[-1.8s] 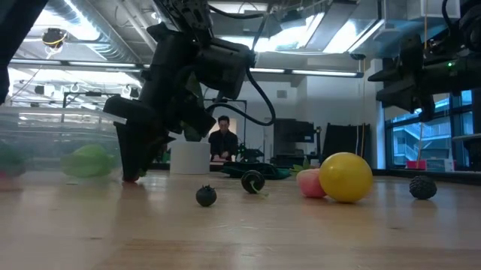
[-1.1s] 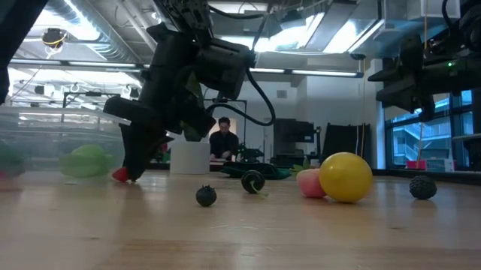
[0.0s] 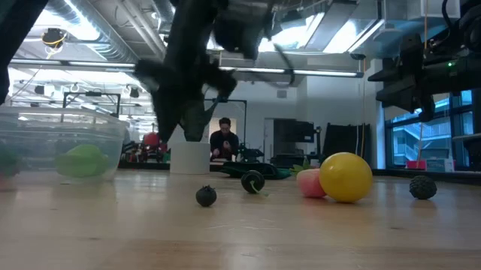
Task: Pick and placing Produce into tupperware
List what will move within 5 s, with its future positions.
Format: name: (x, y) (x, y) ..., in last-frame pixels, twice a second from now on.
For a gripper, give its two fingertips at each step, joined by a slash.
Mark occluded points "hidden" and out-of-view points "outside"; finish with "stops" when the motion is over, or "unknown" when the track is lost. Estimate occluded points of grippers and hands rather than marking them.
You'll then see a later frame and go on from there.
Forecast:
small red strawberry: (152, 140) (156, 68) (139, 47) (109, 59) (88, 79) (83, 109) (77, 139) (51, 173) stops
robot's left gripper: (162, 142)/(162, 142) (174, 73)/(174, 73) outside (114, 19)/(114, 19) (95, 97)/(95, 97) (84, 115)/(84, 115) (77, 118)/(80, 113) (84, 113)/(89, 103) (145, 39)/(145, 22) (159, 10)/outside (160, 10)/outside
robot's right gripper: (366, 80)/(374, 98) (366, 79)/(374, 97) (366, 77)/(372, 96) (366, 77)/(372, 96) (366, 78)/(372, 97) (366, 79)/(372, 97) (365, 79)/(372, 97) (366, 78)/(372, 97) (365, 68)/(370, 88) (375, 7)/(372, 28) outside/(333, 13)

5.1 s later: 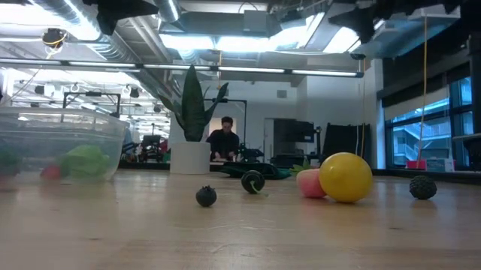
red radish with green leaves: (309, 173) (309, 173) (309, 173) (309, 173) (309, 173) (307, 174) (305, 174) (302, 175) (298, 175) stops
robot's left gripper: (160, 10)/outside (159, 13)/outside (157, 19)/(157, 7) (157, 18)/(157, 8) (157, 19)/(156, 8) (156, 20)/(156, 10) stops
robot's right gripper: outside/(325, 21) (306, 35)/(296, 51) (311, 82)/(296, 95) (317, 146)/(300, 147) (319, 177)/(302, 173) (322, 192)/(305, 186) (320, 191)/(307, 187) (315, 189)/(310, 187) (314, 189)/(311, 188) (315, 189)/(310, 188) (305, 185)/(293, 180)

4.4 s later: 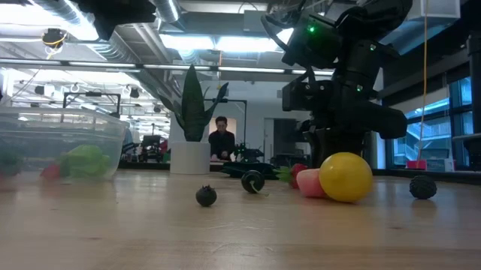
red radish with green leaves: (295, 175) (295, 175) (295, 175) (295, 175) (295, 175) (291, 171) (287, 168) (283, 165) (202, 52) (120, 40) (76, 83)
robot's left gripper: (156, 19)/(156, 12) (156, 18)/(156, 12) (156, 17)/(156, 13) (156, 16)/(156, 14) (156, 15)/(156, 15) (156, 16)/(156, 14) (156, 17)/(156, 13) (156, 18)/(156, 12) outside outside outside
robot's right gripper: (314, 189)/(311, 188) (310, 187)/(298, 183) (304, 184)/(290, 179) (302, 183)/(289, 178) (302, 184)/(289, 179) (301, 184)/(290, 180) (298, 183)/(292, 180) (283, 168)/(278, 167) (190, 36)/(193, 45) (111, 37)/(120, 47) (65, 93)/(78, 99)

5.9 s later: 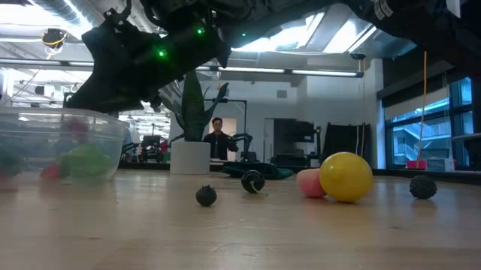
red radish with green leaves: (75, 127) (16, 167) stops
dark cherry with green stem: (253, 181) (253, 181) (253, 181) (253, 181) (253, 181) (253, 181) (253, 182) (253, 182) (217, 138) (138, 57) (101, 52)
robot's right gripper: (68, 106)/(84, 112) (97, 76)/(112, 85) (198, 91)/(191, 106) (256, 166)/(235, 166) (264, 174)/(238, 169) (261, 180)/(234, 175) (265, 198)/(237, 191) (261, 198)/(246, 194) (229, 166)/(218, 163) (114, 26)/(118, 30) (91, 64)/(100, 70)

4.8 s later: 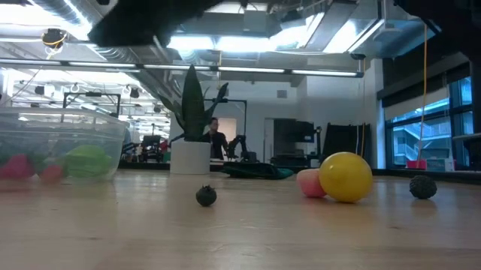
dark cherry with green stem: (99, 36) (104, 76) (98, 90) (97, 99) (97, 99) (97, 99) (93, 128) (88, 171) stops
robot's right gripper: (91, 39)/(98, 45) (94, 77)/(103, 83) (88, 96)/(98, 102) (86, 97)/(97, 103) (87, 100)/(98, 106) (87, 100)/(98, 106) (87, 100)/(98, 105) (81, 93)/(102, 104) (153, 72)/(156, 86) (222, 117)/(201, 128) (210, 159)/(192, 161)

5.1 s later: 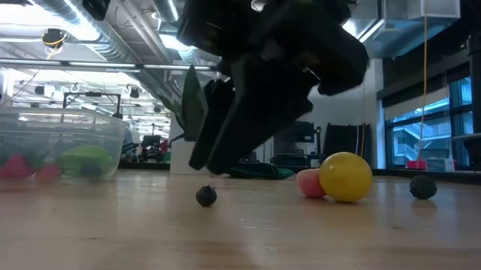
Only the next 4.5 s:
dark blueberry: (206, 197) (206, 197) (206, 197) (205, 196) (177, 156) (120, 88) (94, 88) (90, 108) (81, 132) (73, 174)
robot's right gripper: (212, 169)/(193, 168) (201, 200)/(185, 192) (207, 211)/(195, 204) (213, 212)/(207, 209) (194, 192)/(191, 191) (101, 48)/(104, 53) (83, 93)/(87, 96) (82, 107)/(87, 110) (79, 104)/(91, 111) (186, 84)/(183, 95)

